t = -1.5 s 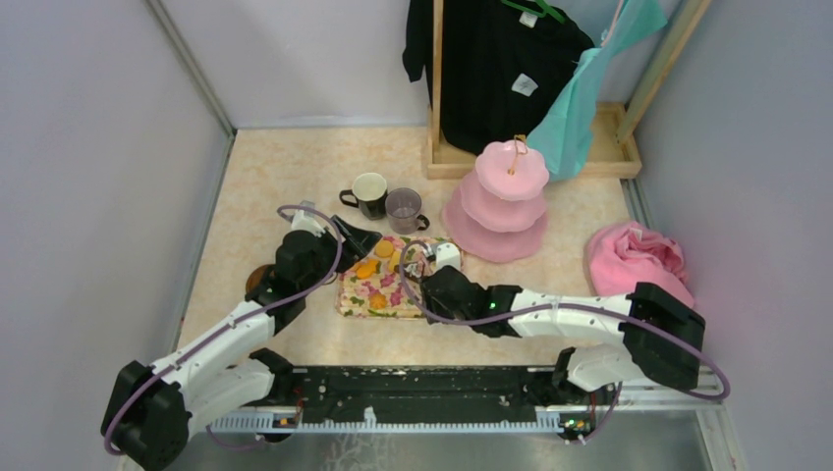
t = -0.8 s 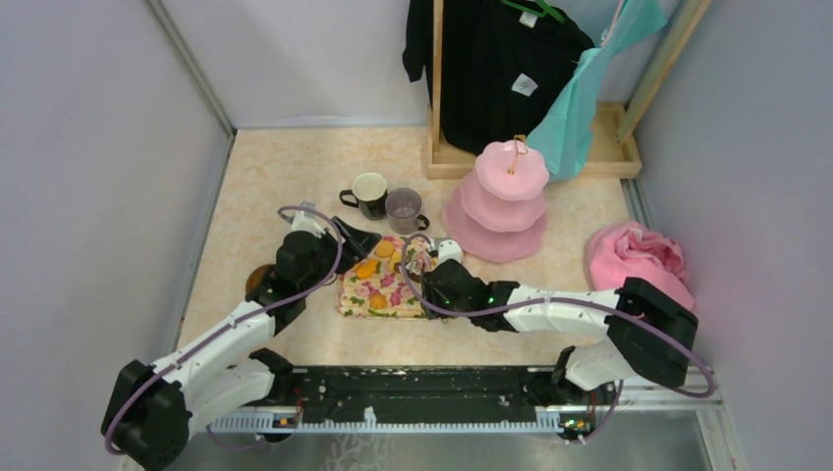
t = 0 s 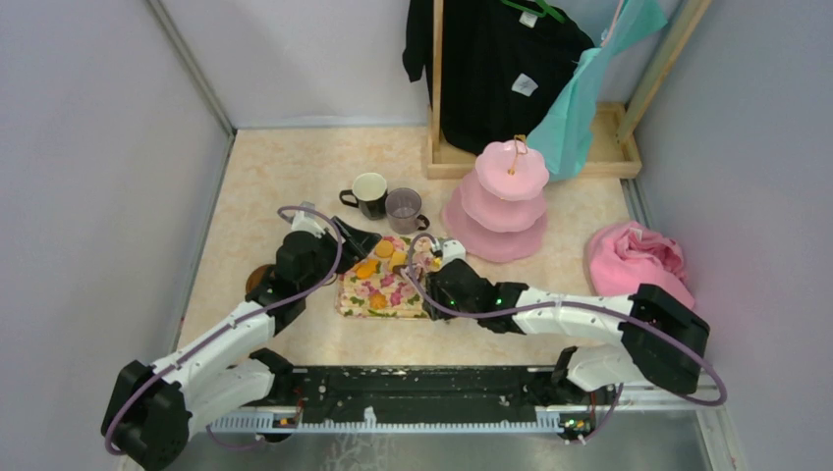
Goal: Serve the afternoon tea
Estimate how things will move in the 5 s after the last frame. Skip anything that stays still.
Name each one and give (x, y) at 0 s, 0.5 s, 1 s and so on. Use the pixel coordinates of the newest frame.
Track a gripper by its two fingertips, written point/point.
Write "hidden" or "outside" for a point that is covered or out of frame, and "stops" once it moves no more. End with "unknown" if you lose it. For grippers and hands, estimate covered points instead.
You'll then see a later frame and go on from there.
chocolate cake slice: (420, 271) (431, 259) (443, 247) (454, 234) (465, 227) (466, 223) (465, 217) stops
pink-tipped serving tongs: (429, 293) (440, 283) (451, 272) (462, 262) (471, 255) (473, 251) (472, 246) (471, 243) (473, 245) (472, 256) (459, 279)
robot's right gripper: (425, 304)/(435, 300) (429, 304)/(439, 300) (446, 291)/(457, 287) (463, 266)/(474, 265) (465, 257)/(476, 258) (465, 255)/(475, 256) (463, 245)/(473, 247) (464, 245)/(475, 247) (464, 246)/(479, 248) (462, 255)/(477, 256) (450, 288)/(465, 288)

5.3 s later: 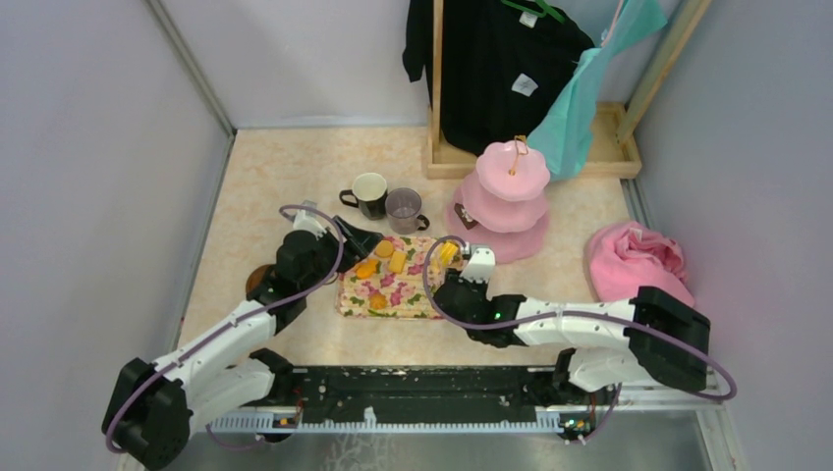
yellow layered cake slice: (446, 254) (446, 254) (445, 255) (443, 257) (445, 257) (448, 256) (464, 259) (475, 255) (483, 251) (483, 249) (480, 241)
pink-tipped serving tongs: (452, 286) (446, 291) (444, 290) (441, 289) (443, 288) (448, 287) (464, 290) (478, 286) (488, 278) (489, 275) (488, 269)
robot's right gripper: (445, 290)/(461, 291) (439, 294)/(457, 296) (436, 296)/(454, 298) (429, 294)/(448, 296) (439, 292)/(444, 293) (443, 291)/(444, 292) (461, 296)/(463, 296) (476, 289)/(477, 290) (482, 283)/(483, 283) (481, 279)/(482, 279) (480, 271)/(480, 272)

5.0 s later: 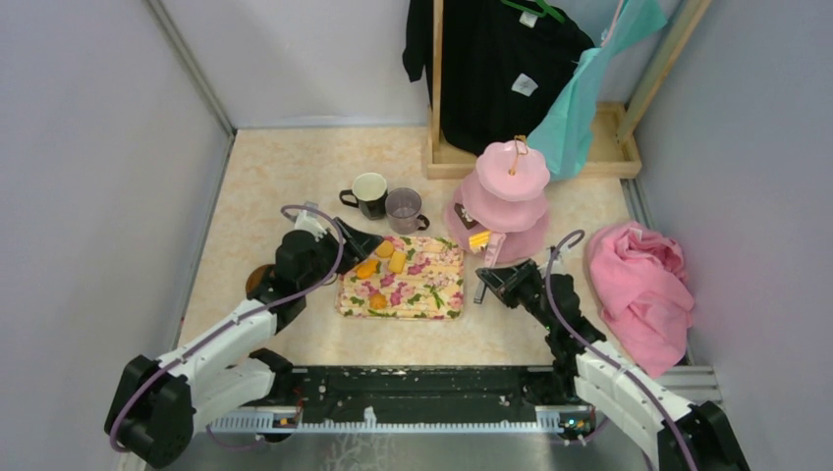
pink-tipped serving tongs: (488, 268) (493, 267) (494, 267) (483, 278) (476, 285) stops
robot's right gripper: (480, 271)/(481, 271) (486, 268)/(486, 268) (487, 262)/(491, 270) (491, 259)/(496, 266) (474, 265)/(486, 269) (478, 287)/(496, 288) (479, 288)/(499, 289) (476, 292)/(498, 291) (473, 295)/(493, 293) (476, 293)/(486, 292) (475, 290)/(484, 288)

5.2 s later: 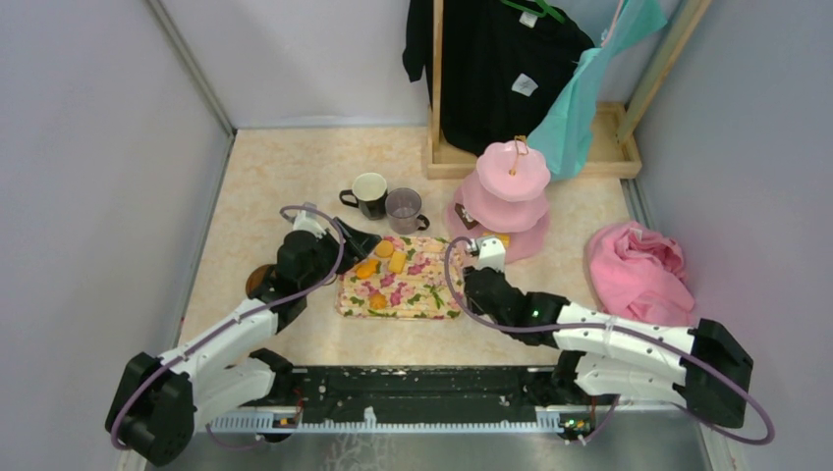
pink-tipped serving tongs: (475, 282) (443, 275) (423, 275) (414, 279) (410, 285) (409, 290) (406, 290) (412, 290) (421, 288) (418, 286) (404, 282)
robot's right gripper: (467, 288)/(476, 286) (440, 289)/(450, 285) (419, 294)/(428, 292) (406, 297)/(416, 295) (404, 302)/(416, 300) (407, 304)/(421, 301) (405, 298)/(415, 296) (414, 299)/(420, 298) (432, 297)/(437, 296) (418, 298)/(428, 296) (401, 294)/(414, 293)

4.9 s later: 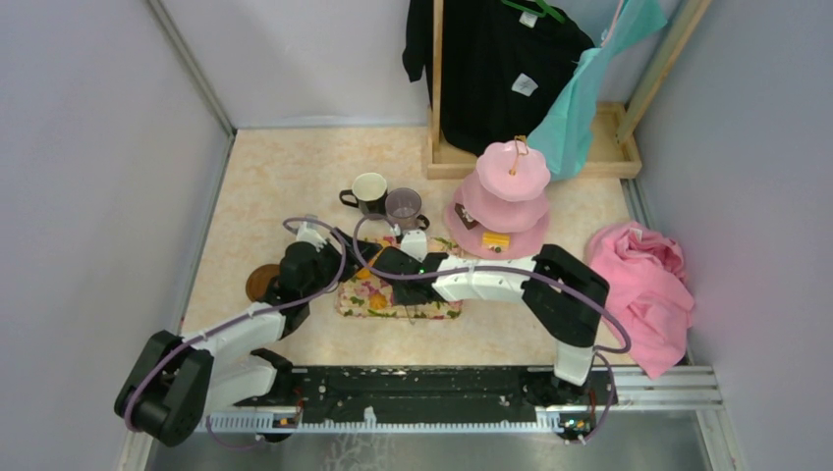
pink-tipped serving tongs: (405, 282) (397, 278) (400, 278) (418, 282) (436, 291) (449, 298) (467, 273) (478, 247) (480, 228) (479, 219) (480, 216)
robot's right gripper: (403, 295)/(416, 294) (395, 290)/(407, 291) (395, 287)/(405, 289) (421, 295)/(430, 297) (440, 306)/(450, 305) (449, 306)/(459, 304) (463, 281)/(474, 280) (480, 253)/(490, 253) (476, 239)/(486, 239) (477, 228)/(486, 229) (473, 226)/(483, 227)

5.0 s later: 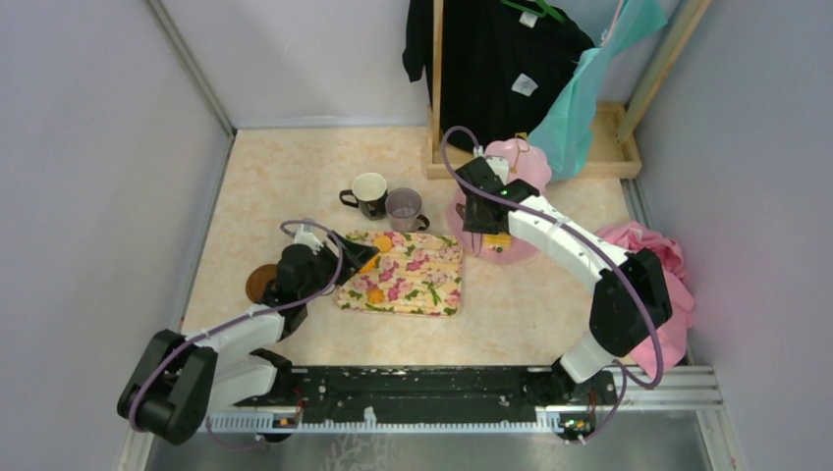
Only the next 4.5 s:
pink-tipped serving tongs: (480, 216) (481, 216) (482, 216) (483, 216) (480, 218) (473, 223) (444, 258) (416, 290) stops
robot's right gripper: (473, 226)/(483, 227) (472, 226)/(484, 227) (473, 226)/(484, 228) (474, 224)/(486, 227) (477, 222)/(487, 224) (464, 231)/(473, 232) (424, 268)/(433, 265) (417, 303)/(426, 298) (412, 301)/(427, 292) (415, 301)/(430, 292)

